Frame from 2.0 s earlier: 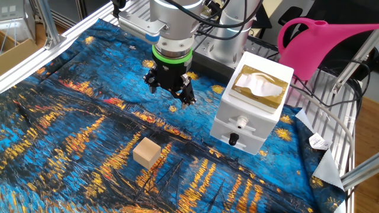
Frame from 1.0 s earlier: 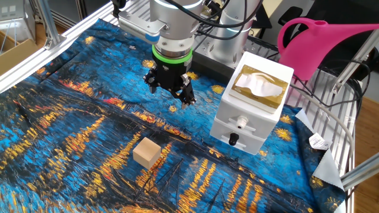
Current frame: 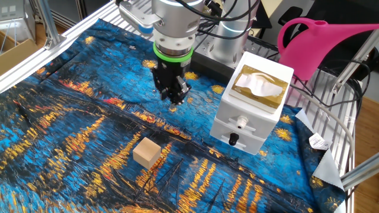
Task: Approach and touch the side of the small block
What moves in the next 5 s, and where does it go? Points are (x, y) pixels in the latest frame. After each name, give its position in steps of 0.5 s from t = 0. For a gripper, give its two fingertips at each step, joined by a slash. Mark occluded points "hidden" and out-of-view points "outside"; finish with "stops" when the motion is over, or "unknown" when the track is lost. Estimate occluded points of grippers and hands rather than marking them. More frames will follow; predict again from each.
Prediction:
gripper: (175, 107)/(163, 97) (164, 106)/(163, 105) (153, 111)/(153, 111) (143, 116)/(143, 116) (138, 122)/(138, 122) (133, 127)/(133, 127) (127, 133)/(127, 133) stops

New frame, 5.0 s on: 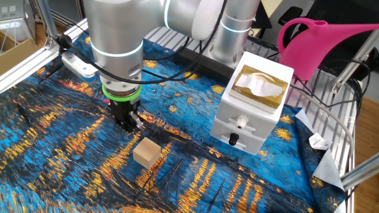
gripper: (127, 133)/(127, 133) (127, 133)/(127, 133) (127, 134)/(127, 134) (128, 141)/(128, 141) (127, 143)/(127, 143) (126, 146)/(126, 146) (126, 147)/(126, 147) (126, 149)/(126, 149) (128, 149)/(128, 149) (131, 148)/(131, 148) (137, 147)/(137, 147)

